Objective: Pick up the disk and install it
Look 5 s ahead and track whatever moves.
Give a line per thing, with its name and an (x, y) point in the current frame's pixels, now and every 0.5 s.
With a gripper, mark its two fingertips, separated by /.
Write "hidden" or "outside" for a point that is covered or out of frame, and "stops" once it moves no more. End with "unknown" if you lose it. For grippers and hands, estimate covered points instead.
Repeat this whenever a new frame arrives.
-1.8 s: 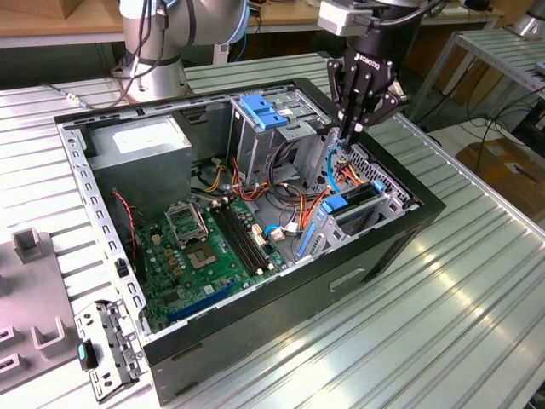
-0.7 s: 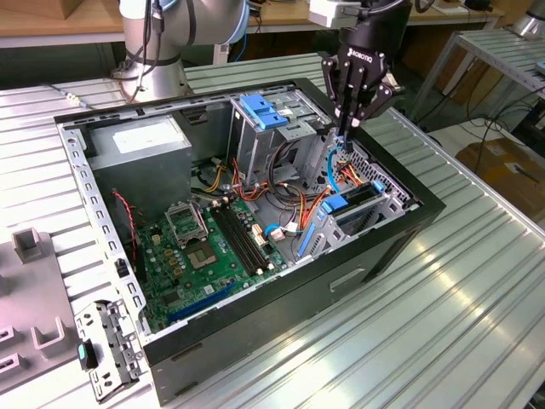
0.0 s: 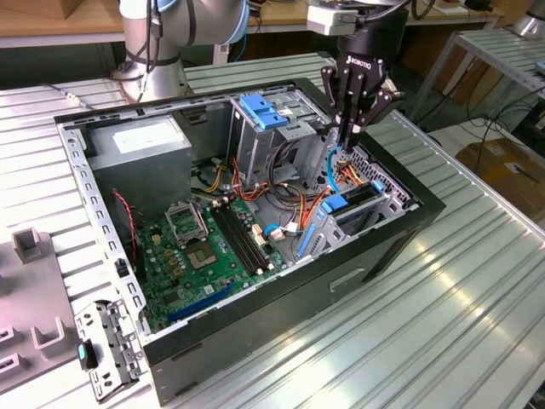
gripper: (345, 141)/(352, 145) (344, 145)/(351, 149) (346, 149)/(349, 151) (347, 151)/(350, 153) (346, 152)/(352, 155) (349, 154)/(351, 156) (348, 156)/(351, 158) (347, 158)/(350, 160) (349, 160)/(352, 162) stops

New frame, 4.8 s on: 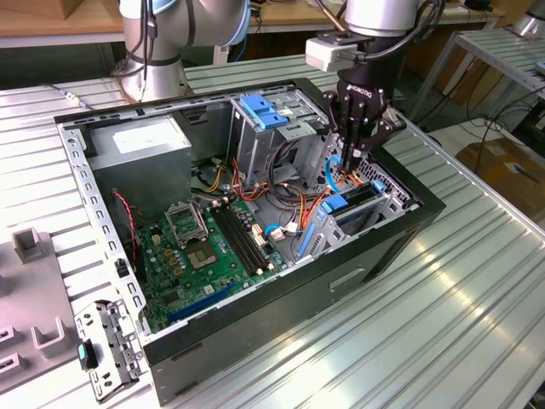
gripper: (350, 164)/(353, 165) (350, 166)/(352, 168) (351, 168)/(354, 170) (352, 170)/(354, 172) (353, 172)/(356, 174) (356, 176)/(359, 179) (358, 178)/(360, 180) (356, 177)/(359, 180) (359, 180)/(362, 182) stops

